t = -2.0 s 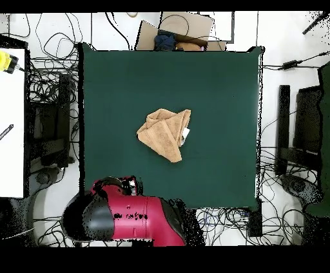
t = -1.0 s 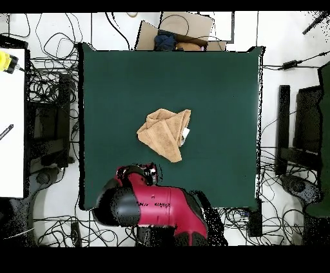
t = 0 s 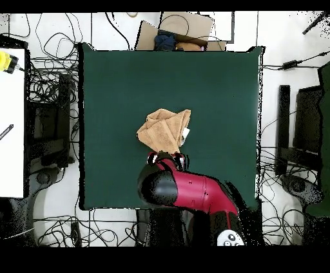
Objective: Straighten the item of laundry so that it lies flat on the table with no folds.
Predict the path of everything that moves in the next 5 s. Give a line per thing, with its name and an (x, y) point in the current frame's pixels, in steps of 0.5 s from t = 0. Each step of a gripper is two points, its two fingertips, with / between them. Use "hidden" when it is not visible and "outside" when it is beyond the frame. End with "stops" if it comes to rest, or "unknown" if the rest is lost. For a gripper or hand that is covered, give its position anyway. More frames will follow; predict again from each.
gripper: (165, 152)/(176, 152) (168, 150)/(179, 150) (166, 150)/(176, 150) (164, 153)/(174, 153) (163, 154)/(173, 154) (160, 156)/(170, 156) (162, 163)/(171, 163) (167, 165)/(177, 165) (173, 165)/(183, 166) (174, 172)/(184, 173) (167, 173)/(176, 174)

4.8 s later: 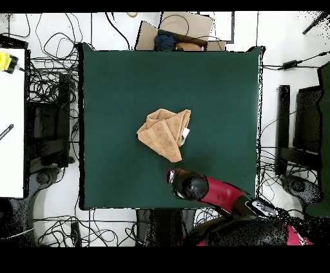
gripper: (170, 174)/(179, 175) (163, 170)/(172, 171) (163, 171)/(171, 171) (161, 169)/(170, 169) (159, 164)/(168, 164) (159, 162)/(168, 162) (158, 162)/(166, 162) (162, 160)/(171, 160) (170, 158)/(178, 159) (173, 157)/(182, 157) (173, 153)/(182, 154)

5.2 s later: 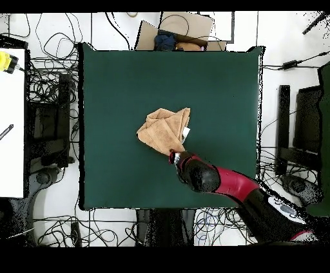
gripper: (171, 149)/(180, 150) (169, 146)/(178, 147) (169, 145)/(178, 146) (172, 148)/(181, 148) (174, 148)/(183, 149) (171, 150)/(179, 150) (170, 150)/(179, 151) (174, 149)/(183, 149) (175, 148)/(184, 149) (176, 149)/(185, 150) (178, 149)/(187, 149)

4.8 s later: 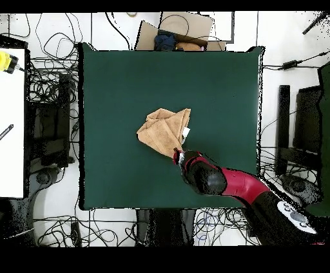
gripper: (176, 149)/(186, 149) (178, 149)/(187, 149) (179, 150)/(189, 150) (175, 151)/(184, 152) (171, 154)/(179, 154) (171, 155)/(180, 155) (174, 155)/(183, 155) (175, 154)/(183, 155) (182, 154)/(182, 154) stops

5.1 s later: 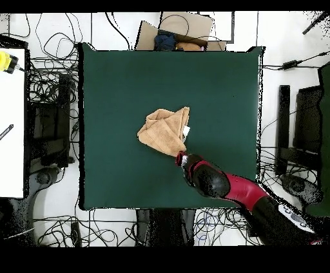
tan towel: (166, 131) (164, 131) (164, 129) (165, 129) (166, 130) (166, 132) (168, 133) (169, 136) (169, 137) stops
gripper: (182, 152)/(182, 152) (179, 149)/(179, 149) (180, 143)/(180, 143) (183, 147)/(183, 147) (183, 150)/(183, 150) (182, 153)/(182, 153) (187, 154)/(187, 154) (191, 159)/(191, 159) (190, 165)/(190, 165) (188, 167)/(188, 167) (187, 169)/(187, 169)

